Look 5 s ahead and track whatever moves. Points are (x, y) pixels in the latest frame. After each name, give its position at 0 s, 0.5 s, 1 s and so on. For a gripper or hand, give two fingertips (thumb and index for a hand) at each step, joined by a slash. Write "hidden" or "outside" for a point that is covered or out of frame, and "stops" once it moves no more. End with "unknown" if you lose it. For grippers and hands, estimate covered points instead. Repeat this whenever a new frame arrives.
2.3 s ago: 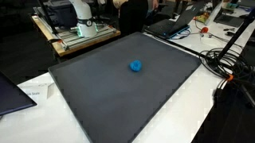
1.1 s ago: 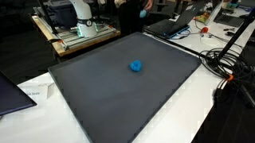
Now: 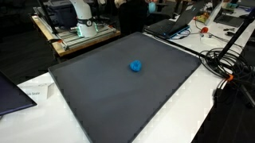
light blue spoon with black handle: (152, 6) (150, 4) (150, 4) (149, 6) (144, 10) (141, 13) (141, 13) (144, 20) (148, 31) (148, 43) (148, 53)
human hand on the left: (121, 2)/(119, 6) (120, 2)/(118, 6) (120, 2)/(118, 6) (120, 2)/(119, 7) (120, 2)/(119, 7) (116, 2)/(116, 7) (114, 1)/(115, 6) (116, 1)/(116, 5) stops
human hand on the right: (149, 2)/(152, 3) outside (152, 2)/(154, 5) (153, 5)/(155, 8) (151, 6)/(153, 9) (145, 4)/(147, 6) (144, 4)/(146, 6) outside outside outside outside
gripper: outside outside outside outside outside outside outside (140, 2)/(147, 1) (148, 15)/(156, 16) (150, 29)/(157, 31) (150, 41)/(157, 43)

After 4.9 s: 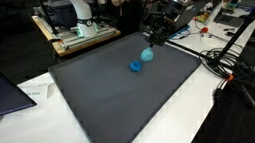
light blue spoon with black handle: (148, 53) (146, 56) (144, 60) (142, 63) (142, 63) (143, 62) (143, 65) (146, 65) (149, 66) (149, 66) (146, 66)
gripper: (151, 39)/(157, 42) (147, 47)/(153, 50) (147, 50)/(153, 53) (147, 51)/(152, 53) (150, 50)/(154, 54) (149, 49)/(153, 54) (150, 52)/(152, 57) (152, 53)/(154, 57) (155, 53)/(158, 56) (152, 55)/(157, 55) (147, 55)/(152, 54)

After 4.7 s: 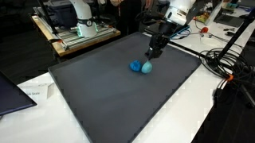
light blue spoon with black handle: (147, 66) (145, 66) (144, 65) (143, 65) (144, 65) (144, 64) (143, 62) (139, 58) (137, 54) (140, 54) (142, 62)
gripper: (150, 54)/(155, 55) (145, 55)/(151, 54) (140, 57)/(145, 54) (139, 57)/(144, 52) (137, 59)/(142, 53) (136, 61)/(140, 54) (136, 61)/(140, 55) (131, 58)/(134, 51) (127, 55)/(130, 47) (130, 57)/(131, 48) (131, 66)/(132, 58)

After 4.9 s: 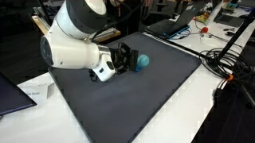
light blue spoon with black handle: (141, 61) (142, 66) (142, 68) (143, 67) (147, 63) (151, 58) (147, 45) (142, 25) (142, 23) (143, 28) (142, 45)
human hand on the right: (145, 5)/(147, 7) (145, 5)/(147, 6) (145, 5)/(147, 6) (145, 7)/(148, 9) (146, 9)/(149, 10) (147, 9)/(150, 11) (149, 9)/(151, 10) (148, 9)/(150, 10) (148, 9)/(150, 10) (148, 7)/(151, 9) (148, 3)/(151, 4)
gripper: (131, 65)/(132, 57) (131, 71)/(133, 63) (131, 72)/(134, 63) (131, 68)/(135, 60) (136, 60)/(141, 53) (141, 52)/(147, 46) (138, 35)/(145, 31) (131, 9)/(138, 4) (130, 8)/(138, 3) (135, 14)/(142, 9) (135, 34)/(142, 30)

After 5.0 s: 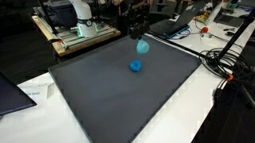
light blue spoon with black handle: (142, 45) (140, 51) (139, 56) (137, 60) (137, 61) (137, 61) (136, 61) (136, 61) stops
human hand on the right: (148, 3)/(151, 4) (139, 2)/(142, 4) (130, 1)/(133, 3) (124, 1)/(127, 3) (125, 1)/(128, 3) (127, 1)/(129, 4) (129, 1)/(130, 4) (131, 1)/(132, 4) (132, 1)/(132, 4) (132, 2)/(133, 5) (132, 2)/(133, 6)
gripper: (135, 34)/(142, 30) (132, 44)/(138, 41) (134, 49)/(140, 46) (133, 51)/(139, 48) (134, 52)/(140, 49) (133, 52)/(138, 49) (132, 52)/(137, 49) (133, 52)/(137, 49) (133, 52)/(137, 49) (131, 51)/(135, 48) (134, 52)/(138, 49)

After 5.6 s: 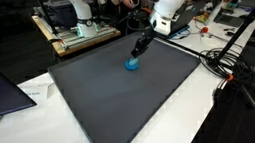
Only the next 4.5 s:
light blue spoon with black handle: (134, 61) (135, 61) (135, 62) (136, 63) (137, 64) (139, 66) (136, 64) (133, 61) (130, 59) (127, 45)
human hand on the right: (132, 4)/(133, 8) (131, 5)/(133, 9) (131, 7)/(133, 11) (132, 10)/(134, 14) (133, 13)/(135, 17) (132, 12)/(134, 16) outside outside outside outside
gripper: (136, 53)/(140, 51) (137, 54)/(142, 52) (139, 55)/(143, 53) (140, 56)/(145, 55) (143, 59)/(148, 57) (145, 61)/(150, 59) (143, 58)/(148, 56) (137, 55)/(142, 53) (130, 48)/(136, 47) (128, 30)/(135, 29)

